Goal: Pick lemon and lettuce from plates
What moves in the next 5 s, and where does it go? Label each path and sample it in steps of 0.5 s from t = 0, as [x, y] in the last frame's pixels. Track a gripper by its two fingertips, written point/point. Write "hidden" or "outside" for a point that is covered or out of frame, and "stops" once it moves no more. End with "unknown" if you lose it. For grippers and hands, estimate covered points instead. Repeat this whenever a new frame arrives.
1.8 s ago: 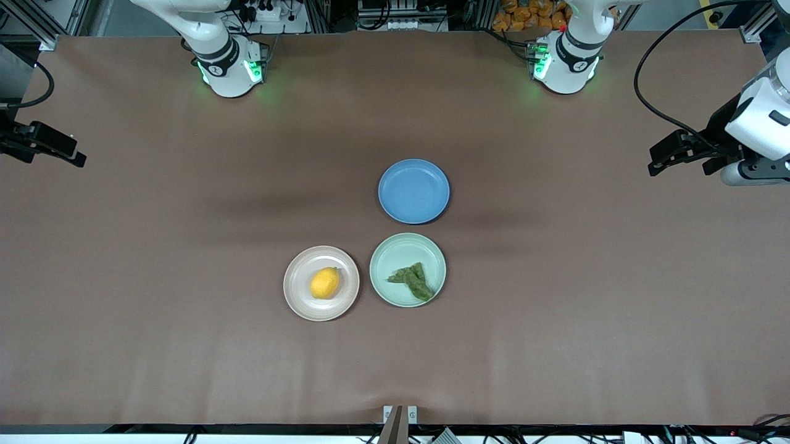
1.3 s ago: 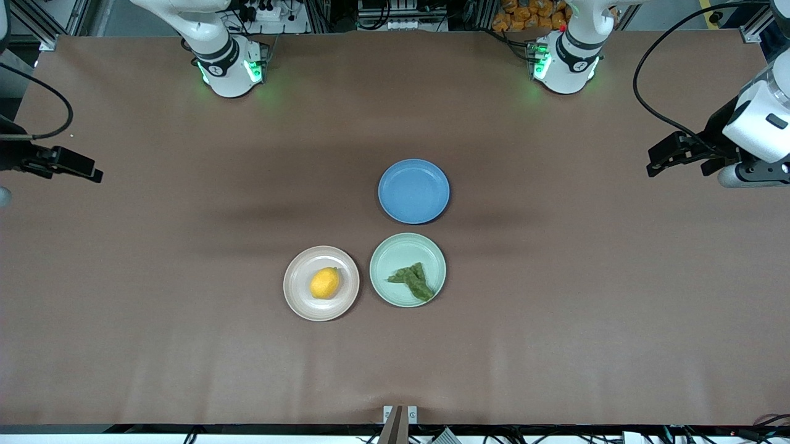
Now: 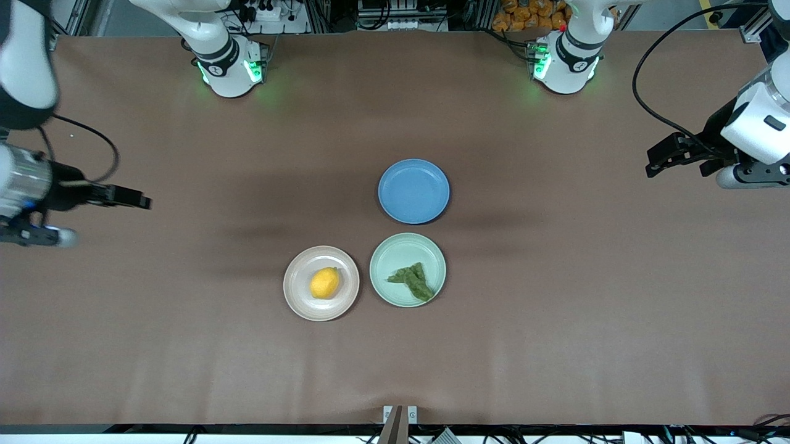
robot's left gripper: [649, 174]/[698, 172] [648, 175]/[698, 173] [637, 184]/[684, 183] [614, 205]/[659, 205] [569, 226]/[611, 229] [525, 242]/[563, 245] [469, 249]/[505, 250] [434, 258]/[469, 257] [417, 278]/[450, 274] [408, 286]/[439, 280] [405, 285]/[435, 279]
robot's right gripper: [110, 201]/[147, 203] [154, 210]/[192, 216] [179, 210]/[214, 224] [223, 233]/[257, 248] [237, 244]/[270, 258] [270, 266]/[301, 278] [283, 274]/[314, 285] [299, 269]/[330, 279] [306, 271]/[336, 280] [308, 272]/[337, 281] [314, 276]/[334, 282]

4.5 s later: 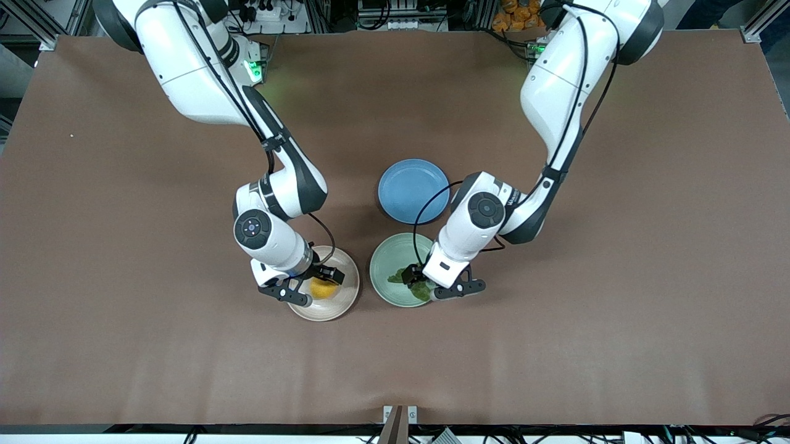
yellow lemon: [322, 286] [314, 289] [305, 292] [276, 295] [229, 295] [177, 294] [166, 296] stops
green lettuce leaf: [413, 280] [413, 280] [413, 280] [413, 280] [416, 276] [421, 270] [441, 261] [479, 254] [518, 248] [547, 246] [564, 250]
robot's left gripper: [408, 286]/[439, 280] [405, 285]/[435, 279] [409, 286]/[431, 281] [417, 285]/[421, 284] [420, 283]/[420, 283] [427, 273]/[428, 272] [444, 268]/[445, 268] [474, 261]/[475, 261] [517, 258]/[518, 258] [546, 256]/[547, 256] [566, 258]/[567, 258]
robot's right gripper: [308, 272]/[337, 281] [314, 276]/[334, 282] [303, 280]/[324, 286] [274, 283]/[295, 291] [212, 285]/[234, 290] [166, 285]/[189, 289] [152, 290]/[174, 293] [150, 290]/[183, 293] [145, 285]/[178, 288] [141, 253]/[176, 256] [128, 223]/[163, 226]

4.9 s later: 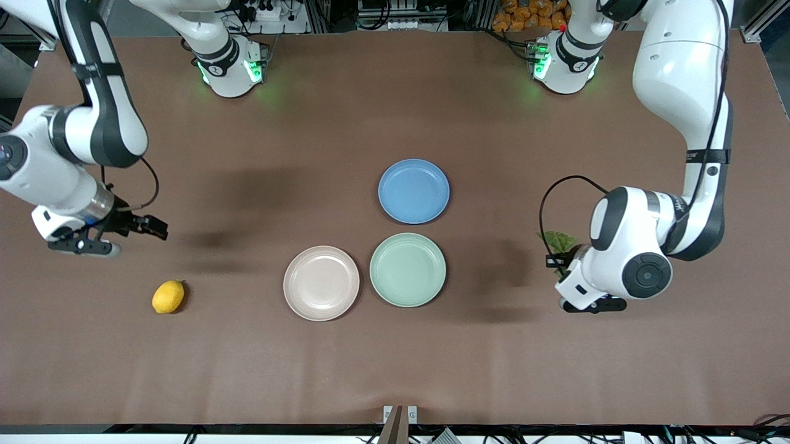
robot's left gripper: [561, 257]/[562, 257] [567, 258]/[570, 258] [557, 258]/[585, 260] [554, 259]/[590, 261] [576, 263]/[612, 263] [596, 265]/[632, 263] [591, 267]/[628, 261] [595, 254]/[632, 247] [602, 236]/[641, 229] [604, 224]/[646, 219] [619, 203]/[664, 199]
robot's right gripper: [128, 232]/[164, 235] [121, 209]/[157, 212] [80, 201]/[122, 205] [52, 184]/[97, 188] [37, 178]/[85, 182] [27, 172]/[76, 176] [50, 174]/[100, 177] [58, 173]/[106, 178] [41, 170]/[90, 175] stops

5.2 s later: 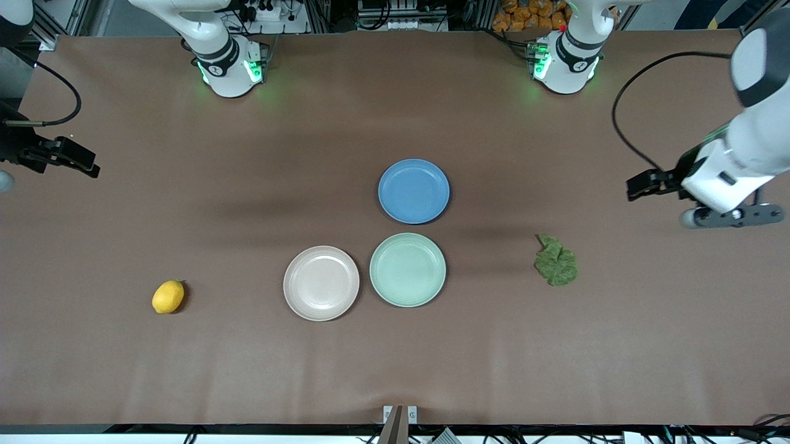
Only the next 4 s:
robot's left gripper: [629, 198]/[675, 195] [680, 185]/[731, 182] [690, 184]/[740, 175] [627, 179]/[676, 175] [656, 184]/[705, 181] [656, 191]/[705, 188] [658, 194]/[706, 192] [660, 195]/[709, 193] [662, 195]/[713, 193]

